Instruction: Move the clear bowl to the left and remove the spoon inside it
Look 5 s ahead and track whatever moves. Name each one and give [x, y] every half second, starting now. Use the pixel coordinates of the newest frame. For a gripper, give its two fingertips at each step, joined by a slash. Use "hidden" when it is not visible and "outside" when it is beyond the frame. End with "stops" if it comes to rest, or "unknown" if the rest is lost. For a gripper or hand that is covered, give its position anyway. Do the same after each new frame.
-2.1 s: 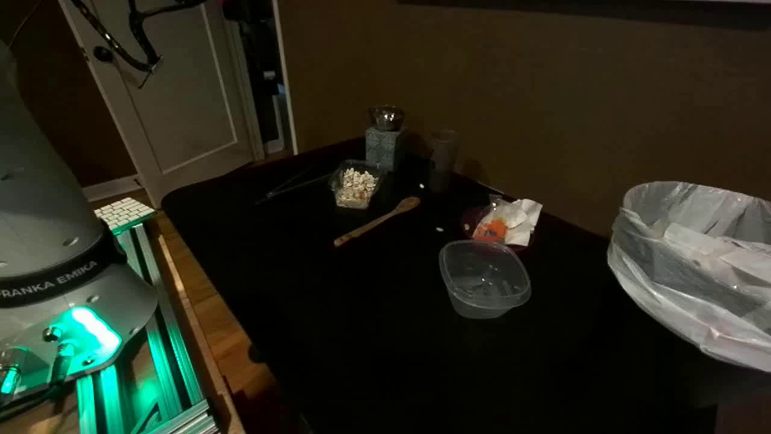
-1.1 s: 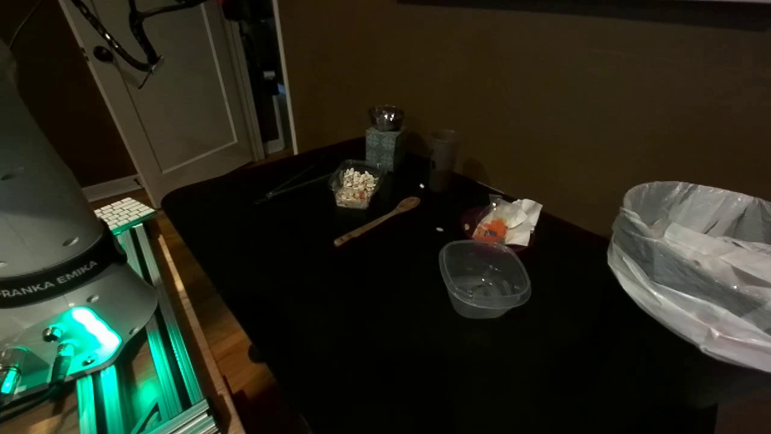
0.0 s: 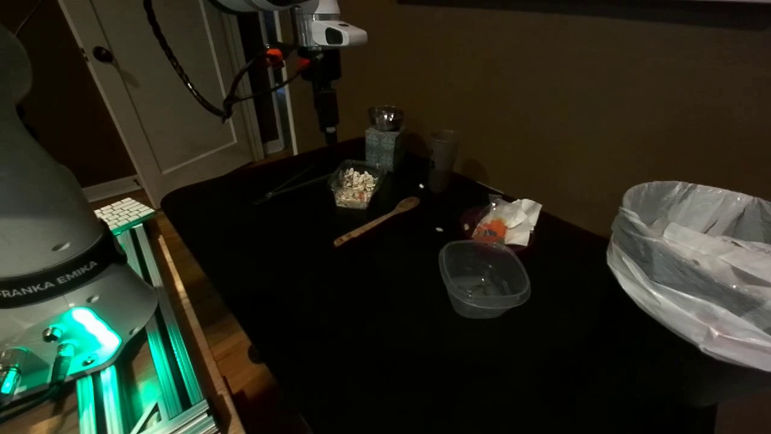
clear plastic bowl: [484, 278] [484, 278] [484, 278] [484, 278] [484, 278] [484, 278] [485, 278] [483, 268] [473, 249] [458, 241] [442, 233]
small dark spoon: [481, 287] [481, 287] [481, 287] [481, 287] [481, 287] [481, 287] [481, 286] [479, 278] [470, 261] [455, 251] [440, 241]
gripper: [333, 144]/[326, 132] [342, 140]/[337, 129] [408, 198]/[406, 183] [413, 199]/[410, 184] [458, 218]/[449, 200] [481, 241]/[464, 224] [486, 271]/[473, 256] [470, 244]/[466, 241] [462, 224]/[460, 223] [455, 227]/[453, 226] [414, 224]/[412, 223]

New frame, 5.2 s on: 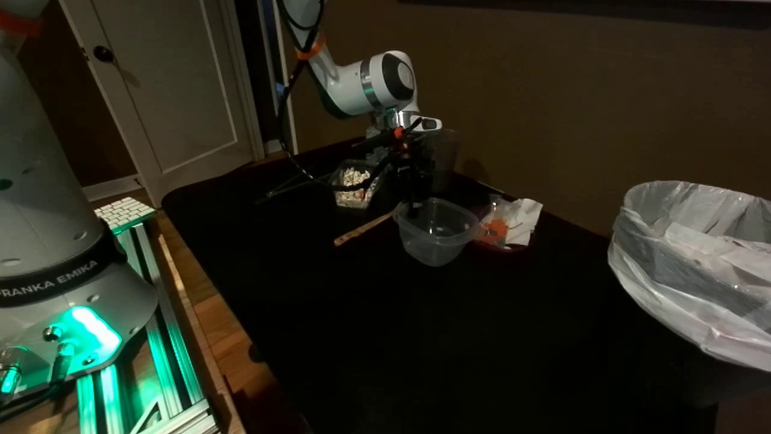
gripper: [415, 219]/[413, 219] [430, 219]/[427, 220] [418, 223]/[416, 223] [413, 222]/[400, 221] [419, 203]/[393, 199] [439, 211]/[408, 208] [463, 204]/[423, 206] [459, 203]/[420, 204] [453, 211]/[413, 210] [447, 241]/[418, 237] [435, 247]/[427, 245]

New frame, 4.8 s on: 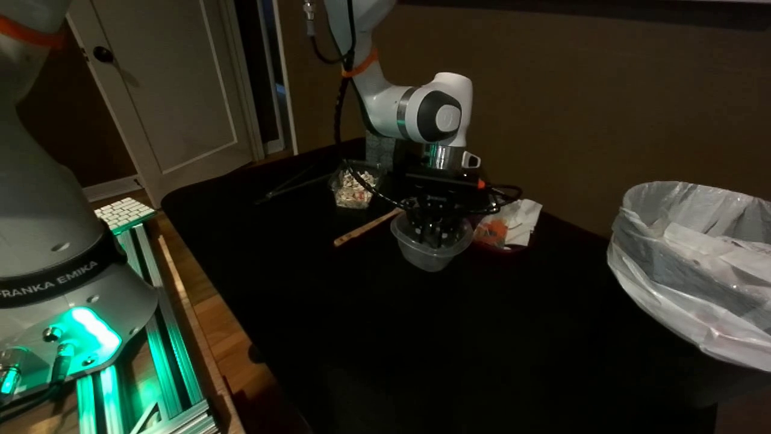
small dark spoon: [429, 246] [430, 244] [428, 228] [427, 212] [432, 199] [430, 192] [419, 191] [409, 191] [403, 201] [401, 213] [400, 216]
gripper: [439, 246]/[422, 243] [433, 245]/[429, 245] [432, 230]/[429, 230] [430, 208]/[427, 208] [437, 189]/[434, 190] [436, 166]/[433, 167] [419, 173]/[417, 173] [420, 168]/[417, 169] [420, 176]/[418, 176] [423, 197]/[421, 196] [427, 203]/[412, 197]

